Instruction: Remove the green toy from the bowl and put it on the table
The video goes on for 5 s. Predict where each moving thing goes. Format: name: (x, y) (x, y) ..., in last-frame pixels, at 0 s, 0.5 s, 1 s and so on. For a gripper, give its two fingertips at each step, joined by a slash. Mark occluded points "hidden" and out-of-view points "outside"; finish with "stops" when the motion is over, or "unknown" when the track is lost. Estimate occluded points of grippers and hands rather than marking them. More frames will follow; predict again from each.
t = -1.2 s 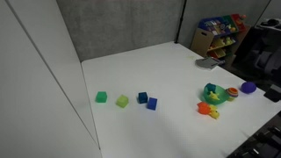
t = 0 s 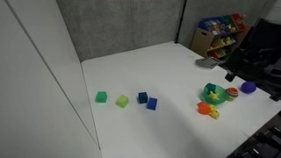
dark green toy: (211, 88) (211, 88) (211, 88) (211, 88) (211, 88) (211, 88) (211, 88) (214, 88) (215, 87) (212, 82) (204, 85)
gripper: (253, 76)/(230, 80) (233, 79)/(215, 81) (231, 79)/(215, 79) (231, 79)/(215, 80) (227, 81)/(213, 82) (220, 83)/(207, 84) (222, 86)/(209, 87) (221, 88)/(213, 88) (218, 87)/(216, 87) (216, 82)/(214, 82) (209, 81)/(206, 81)

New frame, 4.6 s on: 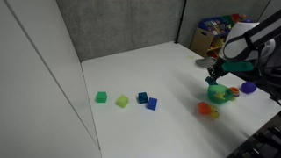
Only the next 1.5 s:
dark green toy: (211, 81) (202, 86) (196, 94) (190, 102)
gripper: (214, 81)/(212, 81) (210, 82)/(204, 82) (217, 77)/(202, 75) (230, 66)/(213, 64)

